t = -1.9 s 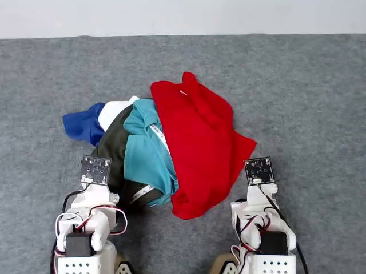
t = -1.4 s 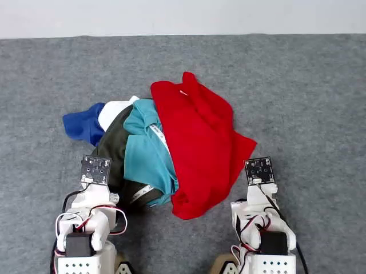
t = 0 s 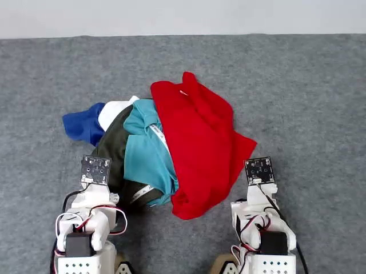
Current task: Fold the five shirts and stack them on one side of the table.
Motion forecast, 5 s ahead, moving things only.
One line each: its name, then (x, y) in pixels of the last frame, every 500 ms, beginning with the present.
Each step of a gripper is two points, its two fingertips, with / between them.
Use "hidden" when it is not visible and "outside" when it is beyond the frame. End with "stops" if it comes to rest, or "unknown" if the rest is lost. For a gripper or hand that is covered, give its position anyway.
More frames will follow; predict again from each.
red shirt: (200, 144) (200, 144) (200, 144) (200, 144) (200, 144) (200, 144) (200, 144) (200, 144) (200, 144) (200, 145) (157, 138)
teal shirt: (153, 152) (153, 152) (153, 152) (153, 152) (153, 152) (153, 152) (153, 152) (153, 152) (153, 152) (152, 154) (97, 147)
dark olive shirt: (125, 163) (125, 163) (125, 163) (125, 163) (125, 163) (125, 163) (125, 163) (125, 163) (125, 163) (124, 162) (78, 164)
left gripper: (102, 191)/(105, 192) (102, 191)/(105, 192) (102, 191)/(105, 192) (96, 178)/(100, 179) (86, 150)/(91, 151) (83, 136)/(88, 137) (94, 130)/(106, 136) (123, 138)/(152, 160) (135, 135)/(165, 154) (138, 143)/(150, 152) (75, 135)/(81, 138)

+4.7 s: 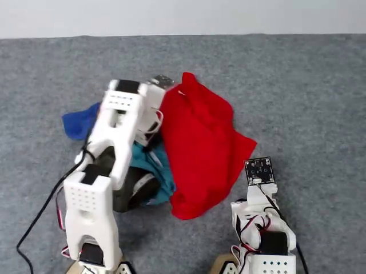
red shirt: (200, 145) (135, 135) (115, 137) (114, 139) (114, 139) (103, 135) (83, 128) (31, 135) (15, 151) (18, 156) (18, 157)
teal shirt: (152, 154) (70, 143) (18, 157) (9, 167) (11, 174) (13, 177) stops
dark olive shirt: (124, 162) (55, 165) (22, 159) (14, 167) (10, 182) (9, 188) stops
left gripper: (140, 146)/(145, 151) (43, 129)/(49, 132) outside outside (63, 134)/(101, 135) (54, 130)/(83, 130) (38, 121)/(48, 122) (0, 126)/(5, 126) outside outside outside

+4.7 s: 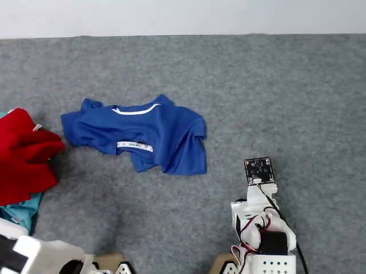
blue shirt: (140, 134) (140, 134) (140, 134) (140, 134) (140, 134) (140, 134) (139, 133) (137, 128) (126, 129) (113, 131) (103, 133)
left gripper: outside outside (60, 163)/(67, 164) (122, 159)/(132, 164) (177, 157)/(190, 168) (183, 160)/(199, 176) (189, 154)/(196, 161) (188, 120)/(193, 123) (136, 113)/(141, 116) (72, 115)/(77, 117) (21, 117)/(27, 118)
right gripper: (253, 197)/(249, 197) (253, 197)/(249, 197) (253, 197)/(249, 197) (264, 191)/(260, 191) (273, 186)/(269, 186) (273, 186)/(269, 186) (273, 186)/(269, 186) (275, 183)/(270, 183) (245, 175)/(238, 181) (207, 165)/(197, 178) (172, 158)/(157, 177)

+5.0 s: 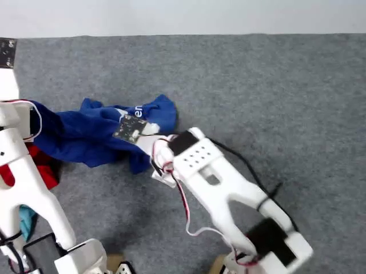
blue shirt: (103, 133) (103, 133) (103, 133) (111, 117) (119, 103) (127, 99) (132, 109) (134, 141) (116, 166) (83, 180) (106, 148)
left gripper: (21, 117)/(27, 118) (21, 117)/(27, 118) (21, 117)/(27, 118) (36, 88)/(42, 89) (45, 60)/(52, 62) (32, 43)/(39, 45) (24, 33)/(31, 34) outside outside (36, 75)/(43, 77) (84, 24)/(92, 31)
right gripper: (172, 158)/(157, 177) (156, 153)/(142, 169) (143, 162)/(138, 166) (176, 118)/(171, 122) (206, 79)/(201, 83) (222, 60)/(216, 64) (251, 53)/(244, 57) (298, 64)/(292, 67) (309, 87)/(303, 89) (265, 121)/(259, 125) (261, 133)/(255, 138)

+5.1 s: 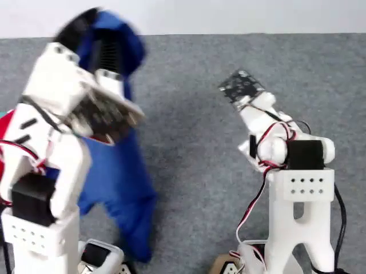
blue shirt: (112, 140) (148, 166) (159, 179) (156, 180) (156, 180) (156, 180) (154, 162) (153, 139) (152, 127) (156, 158) (160, 188)
left gripper: (96, 9)/(104, 17) (99, 74)/(106, 78) (79, 118)/(85, 121) (66, 130)/(71, 133) (66, 130)/(71, 133) (66, 131)/(72, 134) (54, 110)/(60, 114) (38, 83)/(45, 90) (23, 70)/(30, 78) (12, 111)/(15, 116) (0, 151)/(0, 154)
right gripper: (262, 136)/(256, 140) (255, 141)/(248, 146) (241, 144)/(228, 156) (226, 137)/(208, 153) (221, 139)/(203, 151) (206, 154)/(199, 159) (217, 134)/(212, 138) (235, 106)/(230, 109) (259, 88)/(253, 92) (307, 116)/(297, 121) (355, 144)/(342, 150)

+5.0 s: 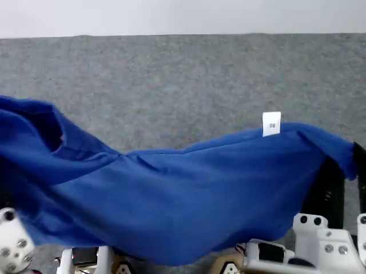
blue shirt: (160, 188) (170, 169) (172, 152) (174, 128) (173, 141) (173, 159) (175, 165) (175, 167) stops
left gripper: (0, 151)/(0, 154) (51, 93)/(56, 97) (73, 58)/(79, 62) (87, 32)/(92, 36) (97, 70)/(103, 74) (102, 118)/(108, 122) (98, 148)/(106, 154) (90, 164)/(104, 175) (82, 180)/(102, 197) (82, 168)/(103, 186) (95, 148)/(111, 164)
right gripper: (355, 144)/(342, 150) (302, 126)/(295, 130) (279, 91)/(273, 94) (268, 55)/(262, 59) (264, 80)/(259, 83) (265, 118)/(259, 121) (270, 142)/(263, 147) (277, 149)/(267, 157) (285, 156)/(271, 166) (281, 146)/(263, 161) (269, 136)/(250, 150)

